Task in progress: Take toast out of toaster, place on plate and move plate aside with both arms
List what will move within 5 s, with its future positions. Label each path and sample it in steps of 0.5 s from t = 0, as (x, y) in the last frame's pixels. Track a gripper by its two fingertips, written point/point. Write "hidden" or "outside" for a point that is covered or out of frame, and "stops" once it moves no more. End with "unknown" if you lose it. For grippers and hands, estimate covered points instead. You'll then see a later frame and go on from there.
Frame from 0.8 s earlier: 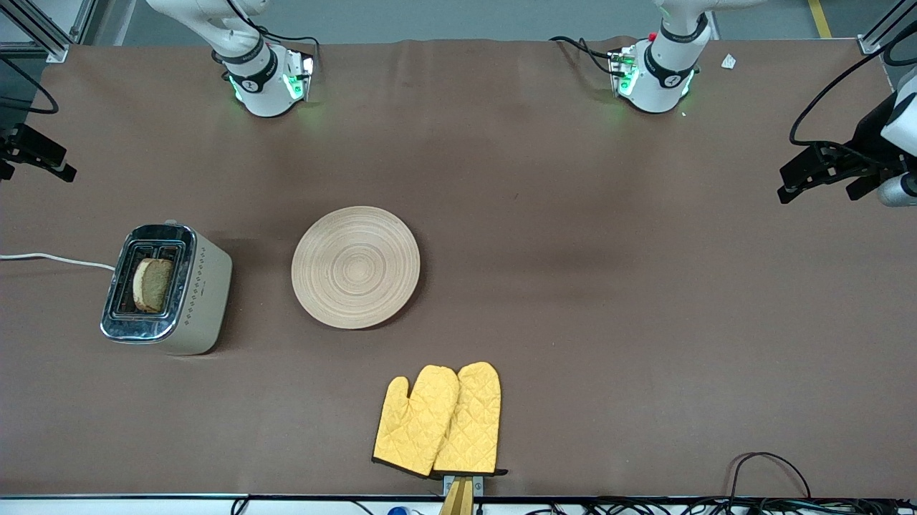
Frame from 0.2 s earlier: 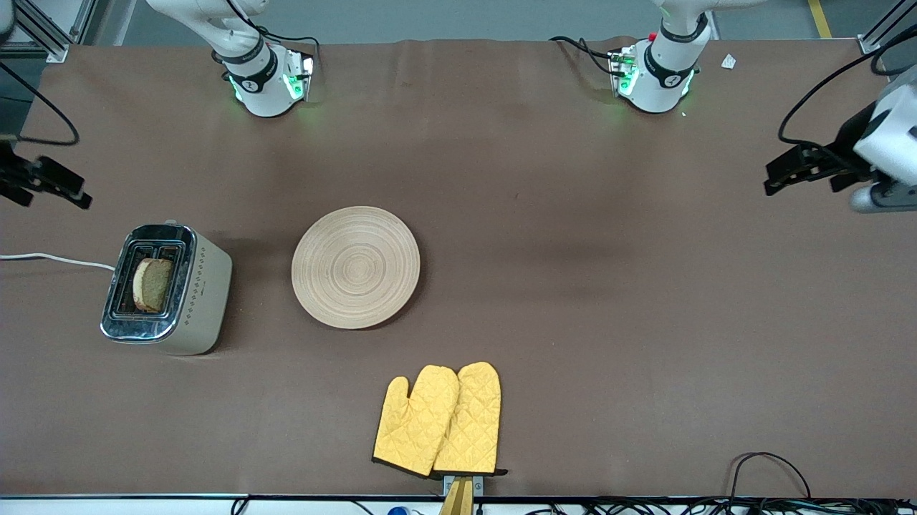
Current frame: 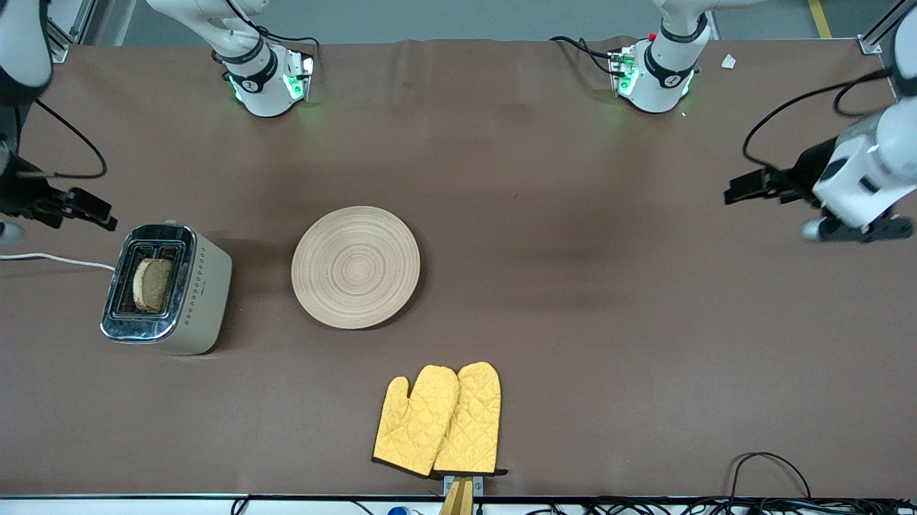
slice of toast: (153, 285) (153, 285) (153, 284) (155, 268) (211, 259) (321, 258) (346, 256) (350, 263) (340, 262) (409, 270) (502, 282)
round wooden plate: (355, 266) (355, 266) (355, 266) (355, 266) (355, 266) (354, 267) (350, 269) (350, 269) (351, 270) (423, 280) (519, 292)
robot's left gripper: (725, 200)/(774, 199) (604, 262)/(637, 261) (511, 279)/(535, 277) (431, 265)/(455, 266) (405, 261)/(427, 263) (400, 261)/(411, 262) (400, 260)/(403, 261) (401, 261)/(404, 261) (402, 262)/(404, 262) (432, 289)/(435, 290) (520, 298)/(522, 299)
robot's right gripper: (62, 224)/(112, 227) (112, 266)/(156, 269) (131, 278)/(160, 280) (131, 271)/(138, 271) (202, 250)/(208, 250) (307, 244)/(312, 244) (338, 240)/(344, 241) (333, 247)/(349, 248) (280, 253)/(315, 254) (208, 231)/(249, 229) (64, 199)/(119, 200)

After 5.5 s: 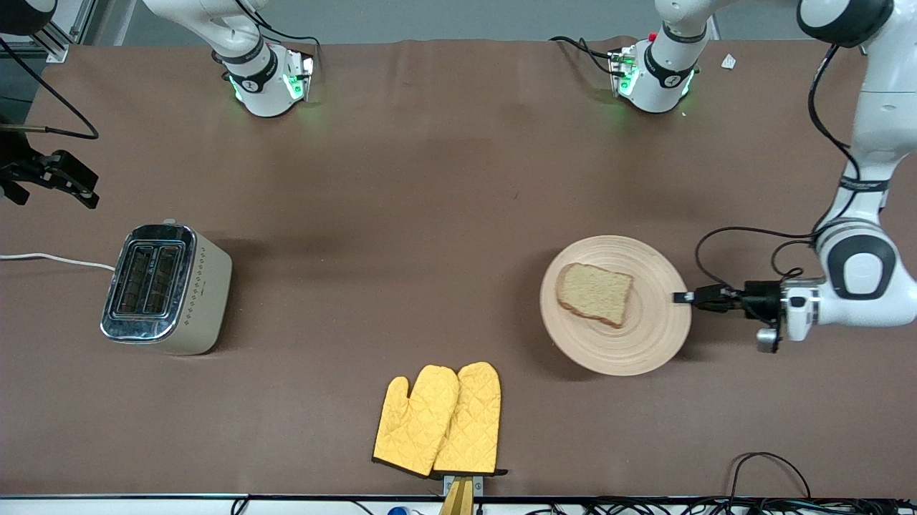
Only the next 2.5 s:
slice of toast: (595, 293) (627, 293) (639, 293) stops
round wooden plate: (615, 305) (647, 304) (659, 303) stops
robot's left gripper: (672, 299)/(672, 300) (711, 292)/(711, 292) (739, 297)/(743, 304) (795, 306)/(827, 331) (759, 291)/(814, 298) (765, 187)/(830, 181)
robot's right gripper: (29, 200)/(93, 204) (7, 200)/(70, 203) (13, 201)/(74, 203) (19, 199)/(78, 201) stops

